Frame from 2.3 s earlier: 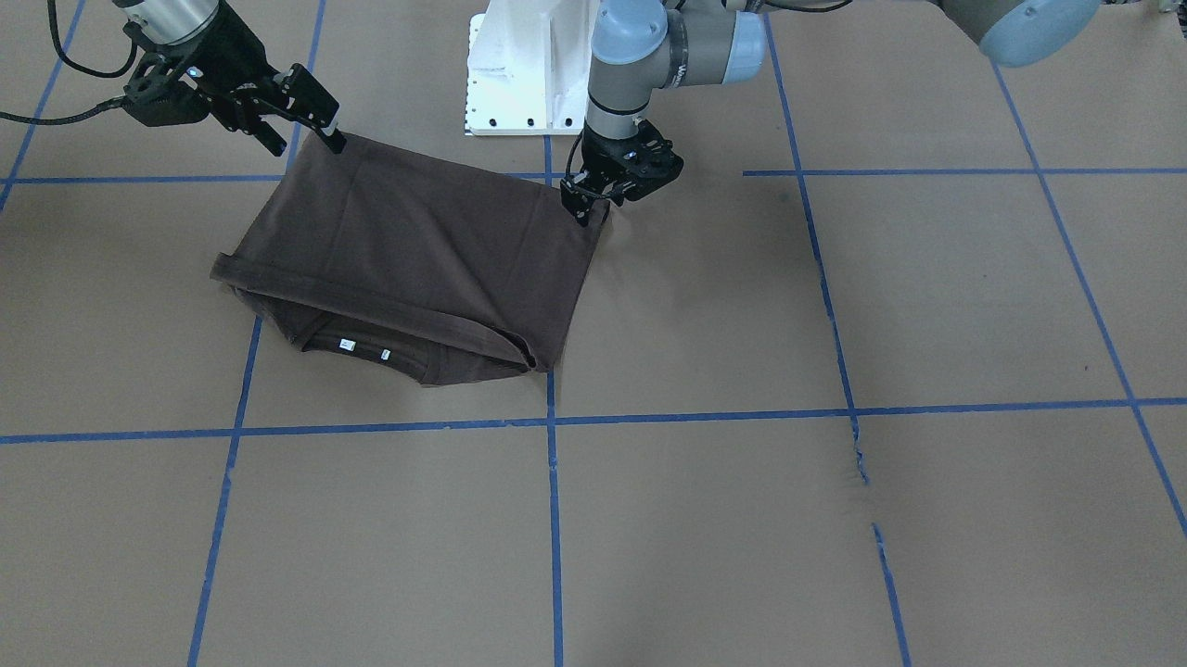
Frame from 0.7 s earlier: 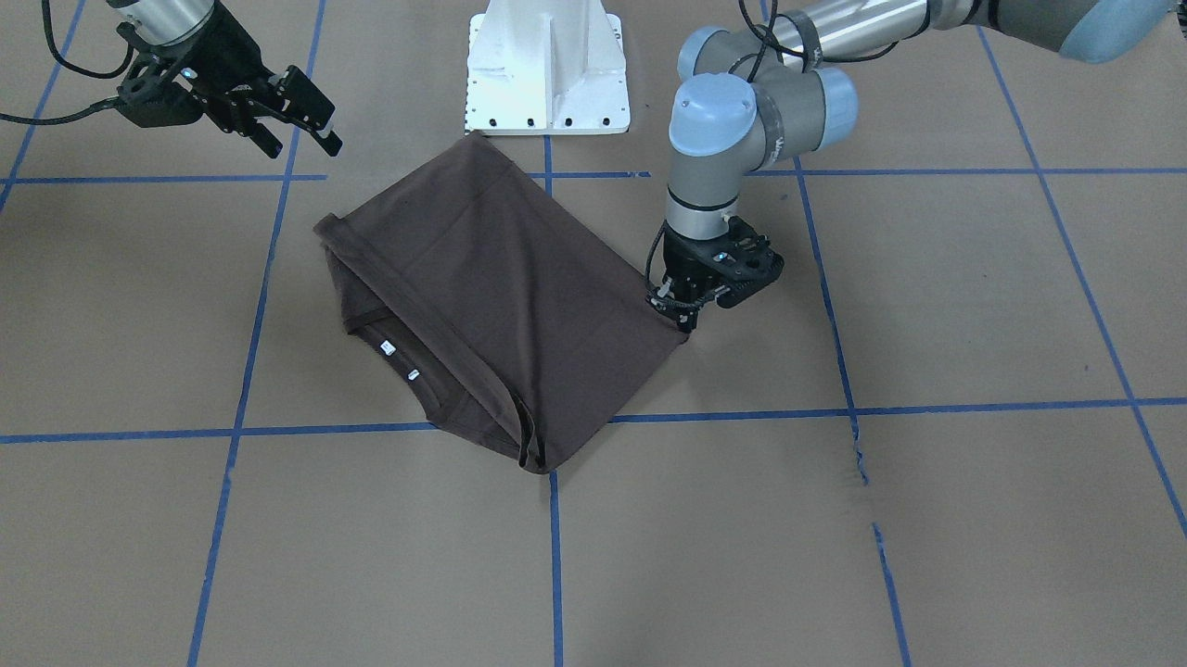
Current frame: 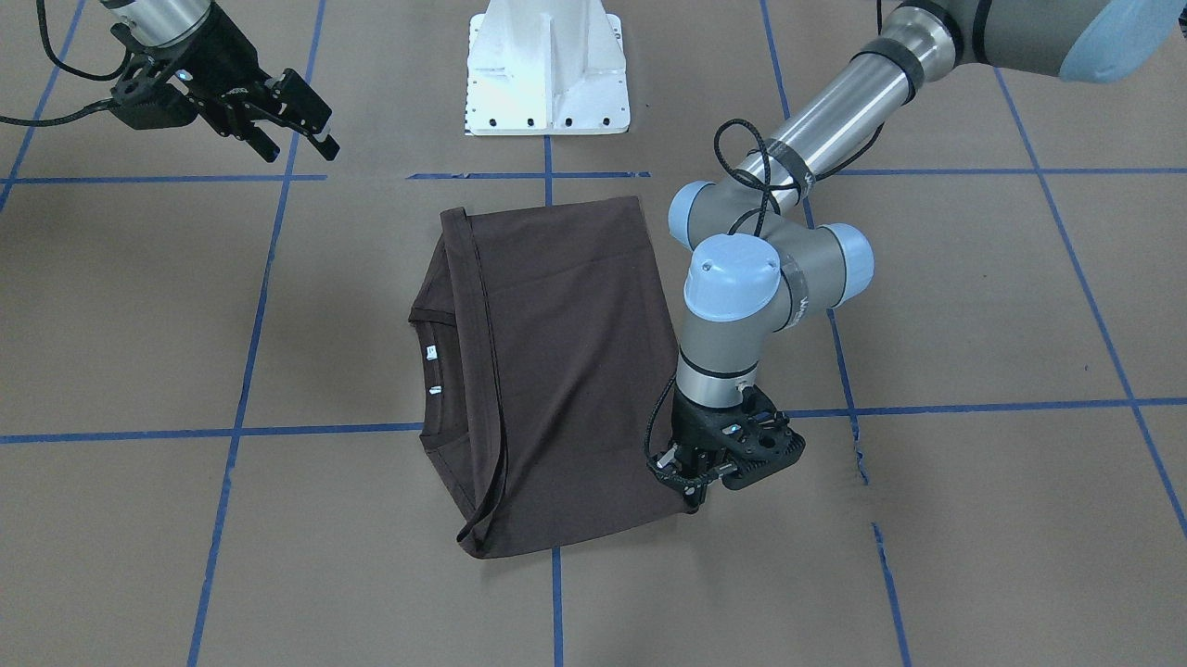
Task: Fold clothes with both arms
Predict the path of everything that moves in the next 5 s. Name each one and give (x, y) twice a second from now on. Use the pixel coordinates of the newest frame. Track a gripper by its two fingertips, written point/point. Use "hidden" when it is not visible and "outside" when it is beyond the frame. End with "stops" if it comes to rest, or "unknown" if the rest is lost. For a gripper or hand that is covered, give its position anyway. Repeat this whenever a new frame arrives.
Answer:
dark brown T-shirt: (551, 372) (554, 380) (558, 387) (561, 394) stops
robot's left gripper: (694, 499)/(692, 500) (682, 541)/(679, 542) (732, 533)/(670, 550) (748, 434)/(676, 448) (729, 333)/(660, 338) (727, 321)/(657, 325) stops
robot's right gripper: (334, 157)/(279, 159) (328, 167)/(274, 168) (356, 198)/(298, 196) (450, 243)/(384, 235) (510, 259)/(447, 254) (502, 252)/(441, 247) (494, 252)/(433, 249) (492, 253)/(431, 249) (476, 248)/(416, 243) (439, 246)/(377, 240) (406, 236)/(340, 234)

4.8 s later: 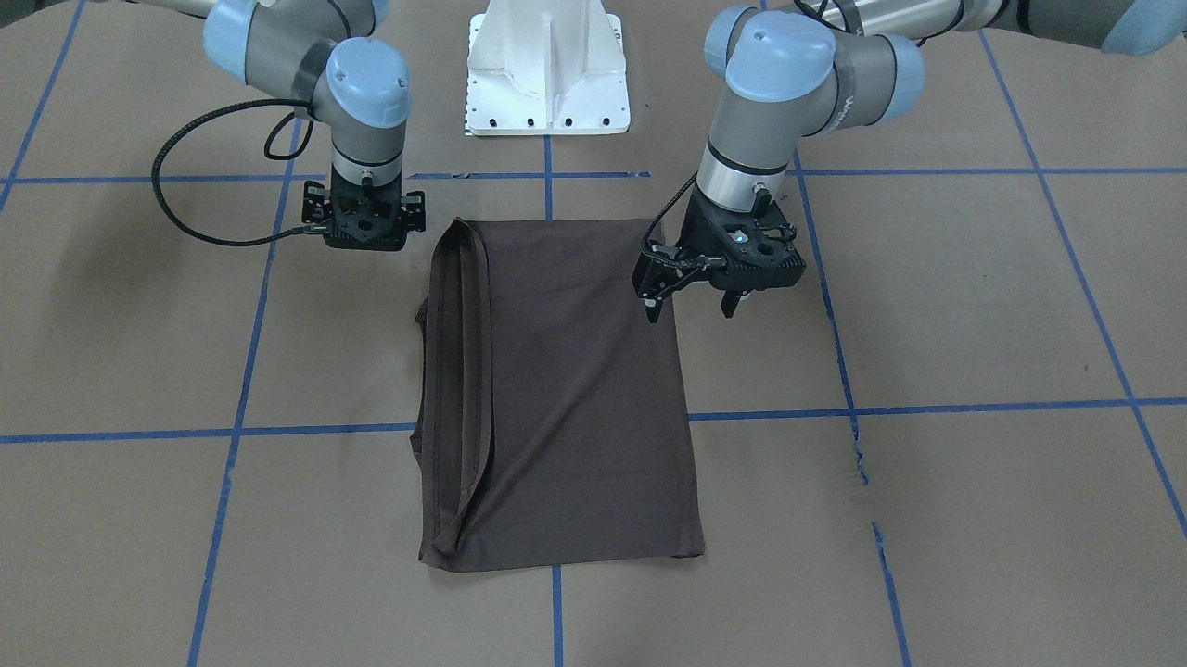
robot's left gripper: (722, 317)/(653, 321) (721, 317)/(653, 321) (723, 317)/(654, 321) (723, 317)/(655, 321) (723, 317)/(655, 321) (723, 317)/(654, 321) (722, 317)/(654, 321) (719, 307)/(652, 310) (703, 273)/(647, 285) (662, 237)/(615, 255) (665, 231)/(623, 251)
robot's right gripper: (399, 239)/(334, 235) (451, 240)/(387, 242) (489, 249)/(427, 254) (490, 246)/(430, 251) (482, 246)/(422, 249) (462, 247)/(401, 249) (405, 238)/(341, 239) (427, 238)/(358, 242) (465, 227)/(396, 236) stops

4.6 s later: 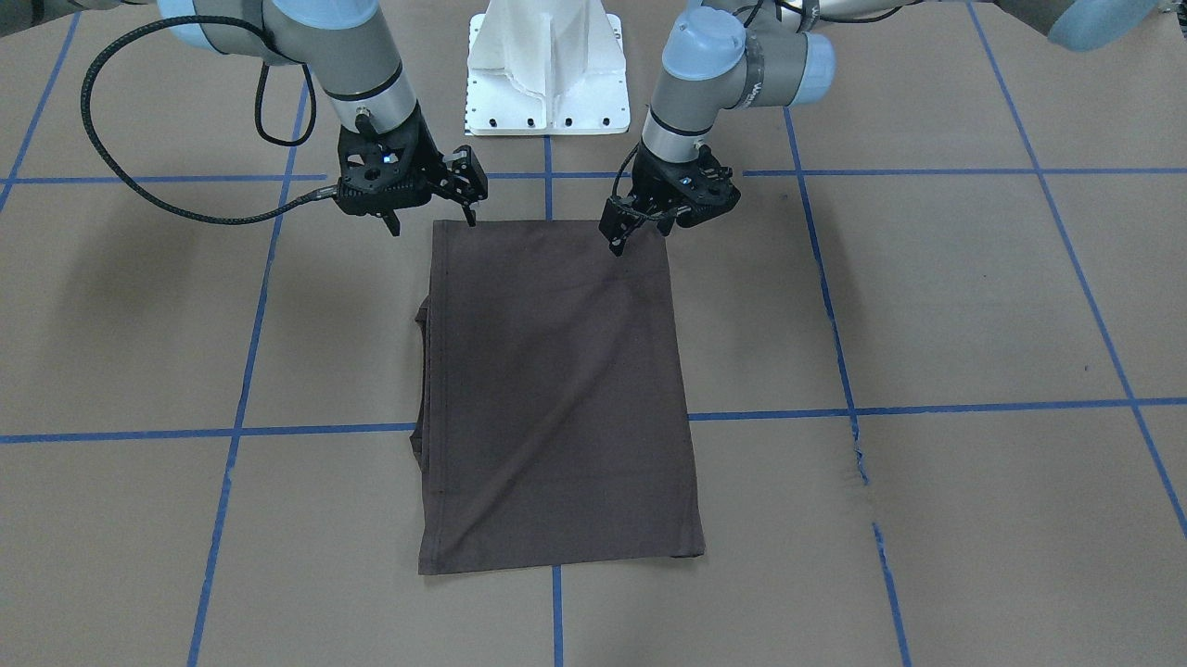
robot's left gripper: (660, 235)/(615, 254) (666, 231)/(624, 251) (665, 229)/(626, 248) (657, 234)/(633, 246) (659, 234)/(636, 245) (663, 227)/(635, 241) (655, 222)/(635, 232) (658, 222)/(636, 232) (657, 224)/(637, 234) (645, 227)/(644, 228) (642, 223)/(642, 223)

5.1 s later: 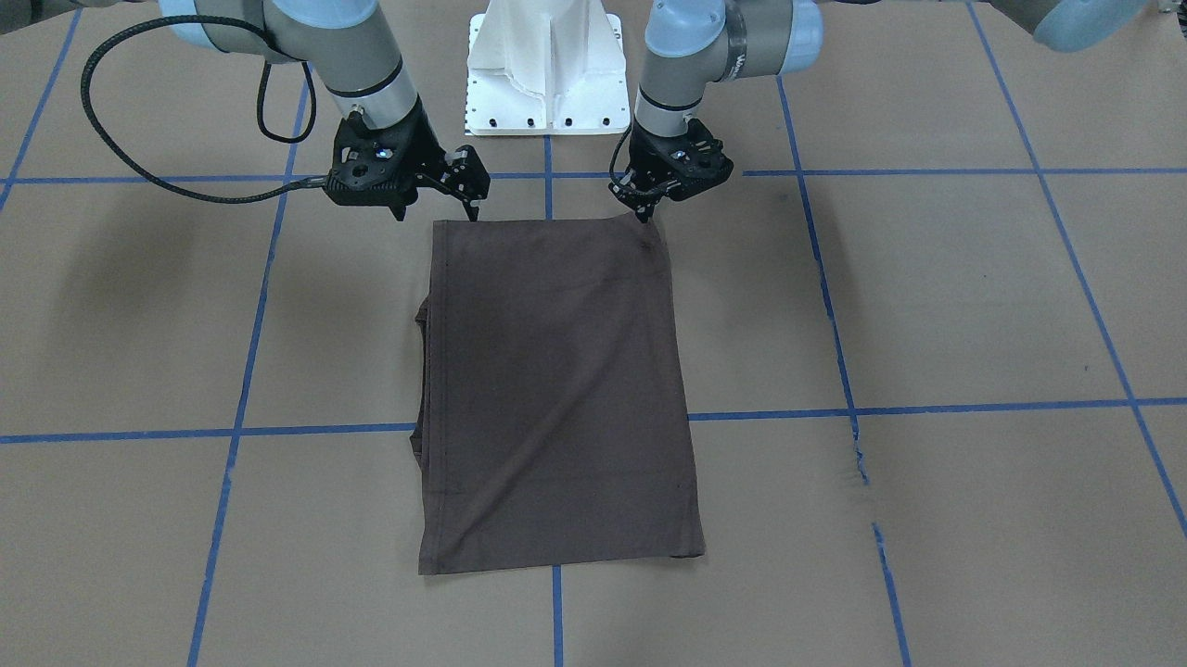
dark brown T-shirt: (555, 396) (555, 396) (555, 395) (555, 394) (555, 393) (554, 392) (552, 389) (551, 386) (553, 377) (570, 302) (576, 308)
robot's left gripper: (642, 221)/(642, 221) (641, 219)/(640, 219) (638, 214)/(638, 215) (638, 208)/(637, 208) (639, 209)/(638, 209) (639, 210)/(639, 210) (641, 211)/(640, 211) (641, 212)/(640, 212) (638, 195)/(638, 195) (643, 117)/(643, 117) (654, 137)/(654, 137)
robot's right gripper: (474, 217)/(407, 216) (498, 211)/(442, 195) (494, 233)/(442, 211) (487, 235)/(436, 212) (483, 235)/(433, 212) (477, 236)/(439, 218) (466, 233)/(451, 226) (465, 233)/(463, 233) (476, 210)/(474, 209) (469, 165)/(467, 164) (476, 195)/(474, 195)

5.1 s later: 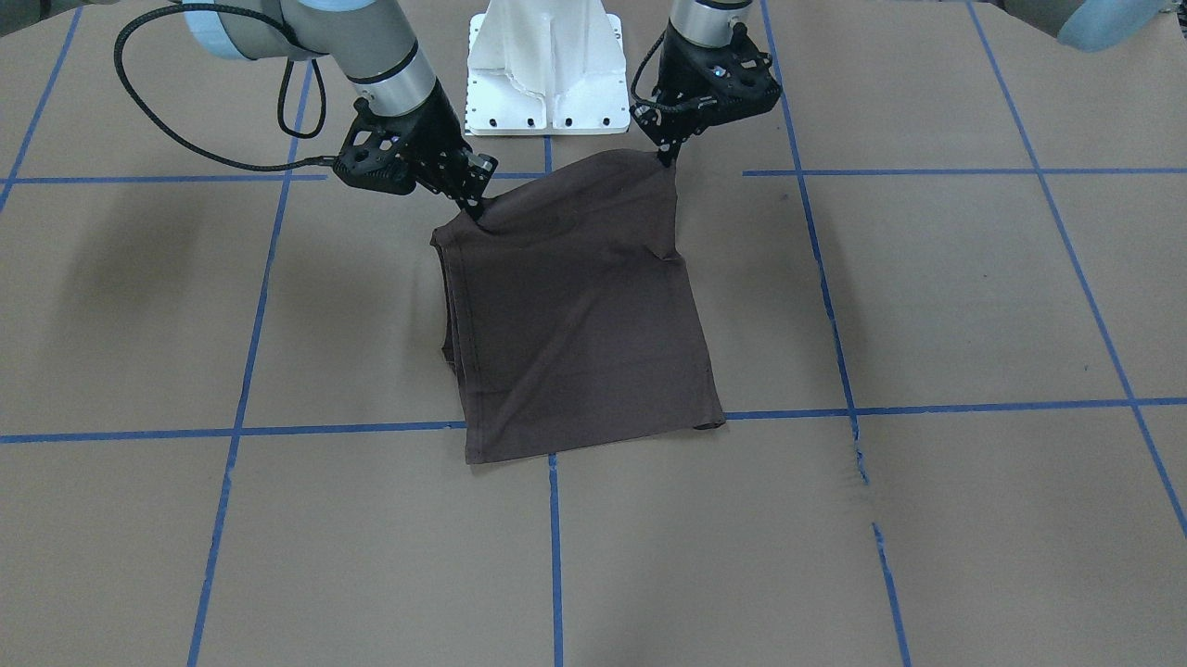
dark brown T-shirt: (577, 311) (580, 342) (582, 366) (582, 377) (581, 387) stops
robot's left gripper: (664, 161)/(663, 161) (689, 261)/(689, 261) (701, 310)/(700, 310) (755, 437)/(738, 444) (865, 495)/(798, 519) (974, 461)/(895, 464) outside/(1102, 406) outside outside outside outside
robot's right gripper: (477, 214)/(475, 214) (500, 303)/(498, 302) (518, 365)/(516, 365) (502, 478)/(481, 466) (428, 548)/(363, 519) (175, 500)/(88, 491) outside outside outside outside outside

